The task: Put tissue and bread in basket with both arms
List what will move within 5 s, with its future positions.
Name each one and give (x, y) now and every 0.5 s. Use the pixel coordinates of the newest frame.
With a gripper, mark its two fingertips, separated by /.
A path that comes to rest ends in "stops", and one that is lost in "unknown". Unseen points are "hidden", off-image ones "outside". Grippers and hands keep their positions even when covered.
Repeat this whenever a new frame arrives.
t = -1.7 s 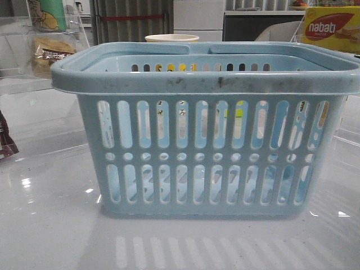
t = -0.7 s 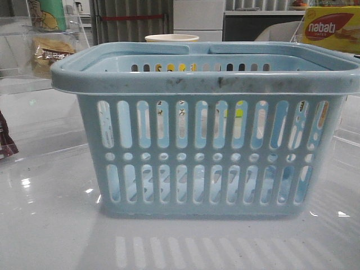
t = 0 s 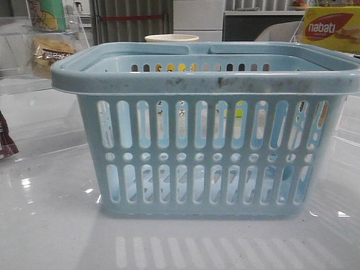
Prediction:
black tissue pack: hidden hidden (242, 49) (229, 111) (218, 161) stops
bread in clear wrapper: (53, 55) (53, 55) (53, 55) (53, 55) (53, 55) (53, 55) (53, 55) (54, 55) (54, 55) (54, 48) (52, 13)
left gripper: outside outside outside outside outside outside (53, 44)/(7, 45) (51, 44)/(16, 46) (49, 45)/(30, 49) (47, 45)/(41, 51) outside

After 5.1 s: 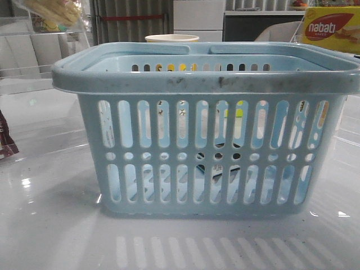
bread in clear wrapper: (52, 6) (136, 27) (150, 131) (152, 167) stops

